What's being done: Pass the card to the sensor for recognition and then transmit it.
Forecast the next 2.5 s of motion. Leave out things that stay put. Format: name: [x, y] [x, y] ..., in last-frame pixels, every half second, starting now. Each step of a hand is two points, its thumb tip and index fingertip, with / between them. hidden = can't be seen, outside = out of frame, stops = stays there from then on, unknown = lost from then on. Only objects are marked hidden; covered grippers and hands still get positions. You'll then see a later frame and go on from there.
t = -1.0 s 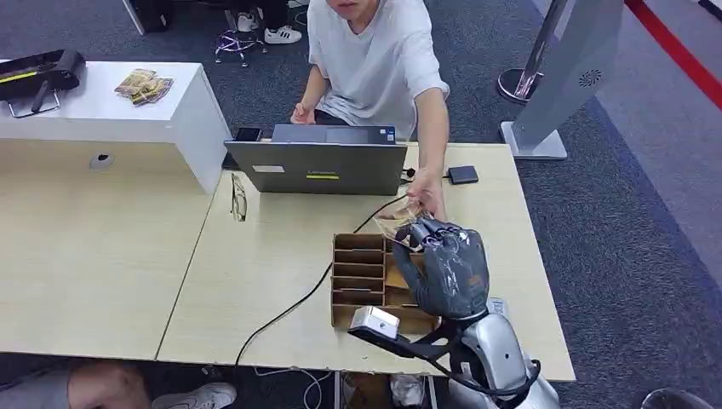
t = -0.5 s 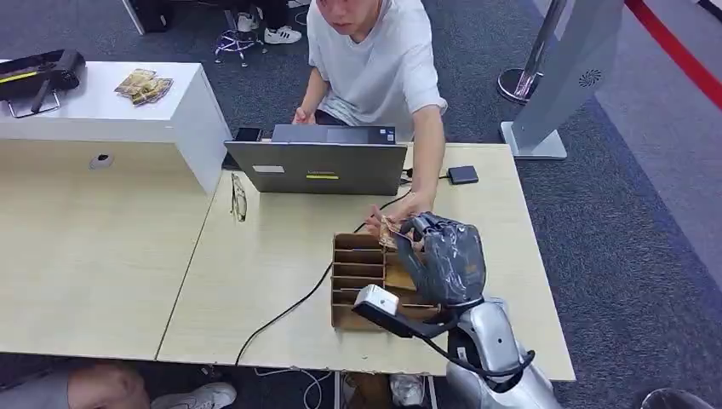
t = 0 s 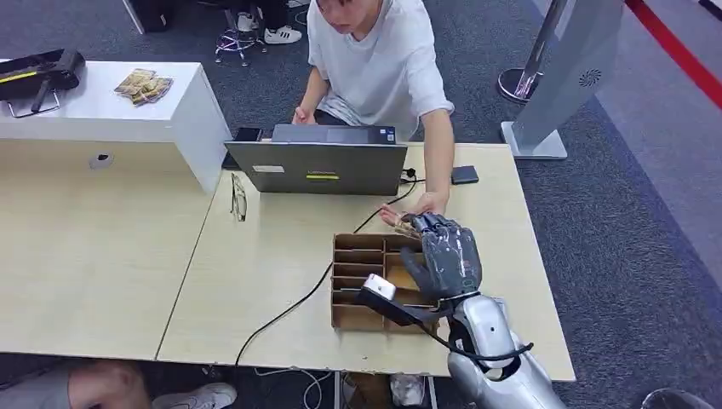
small gold card packet: [404, 225] [455, 186] [389, 85] hidden hidden hidden
dark five-fingered robot hand: [404, 250]/[405, 218] [398, 260]/[412, 189] [370, 319]/[417, 226] [369, 350]/[407, 250] [368, 381]/[397, 274] [368, 406]/[389, 293]
human hand on the left: [299, 110]/[297, 120] [299, 107]/[298, 118] [301, 107]/[291, 118] [314, 114]/[305, 123] [327, 121]/[318, 128] [337, 127]/[329, 132]
human hand on the right: [385, 207]/[382, 218] [446, 182]/[452, 193] [384, 80]/[377, 90] outside outside outside

